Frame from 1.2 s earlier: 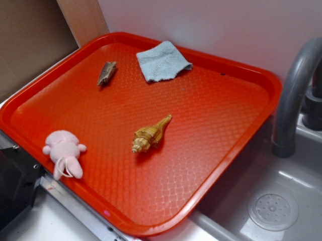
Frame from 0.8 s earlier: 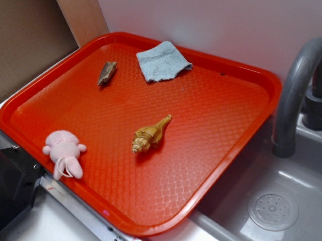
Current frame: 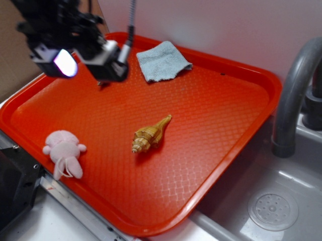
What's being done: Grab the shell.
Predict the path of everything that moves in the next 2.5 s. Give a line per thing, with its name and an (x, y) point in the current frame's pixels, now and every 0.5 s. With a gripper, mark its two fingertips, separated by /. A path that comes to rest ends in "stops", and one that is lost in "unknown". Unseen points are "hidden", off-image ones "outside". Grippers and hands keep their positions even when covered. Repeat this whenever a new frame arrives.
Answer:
yellow-brown spiral shell: (150, 135) (150, 135) (153, 136) (156, 137) (124, 104) (59, 26)
robot's right gripper: (73, 67)/(113, 67) (126, 101)/(165, 107) (140, 127)/(176, 140) (150, 138)/(178, 149) (126, 113)/(150, 124) (63, 22)/(83, 28)

